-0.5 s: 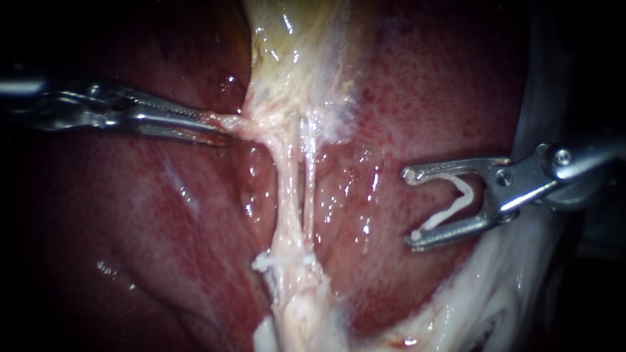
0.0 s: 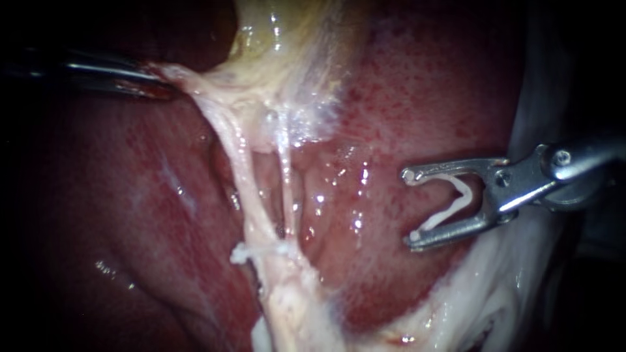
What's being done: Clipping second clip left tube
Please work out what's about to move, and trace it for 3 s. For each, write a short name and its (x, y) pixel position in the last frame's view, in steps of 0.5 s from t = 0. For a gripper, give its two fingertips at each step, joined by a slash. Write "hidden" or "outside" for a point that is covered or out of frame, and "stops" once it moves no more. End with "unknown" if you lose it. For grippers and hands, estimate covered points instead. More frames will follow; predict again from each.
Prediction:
white surgical clip: (442, 203) (377, 214) (312, 224) (293, 228) (266, 236) (249, 247) (247, 251)
bluish-white surgical clip: (262, 251) (259, 250) (255, 249) (253, 248) (253, 252) hidden (252, 269)
right gripper: (403, 175)/(408, 244) (343, 189)/(342, 249) (284, 203)/(275, 254) (268, 211)/(257, 258) (237, 222)/(229, 265) (216, 233)/(211, 277) (212, 246)/(208, 270)

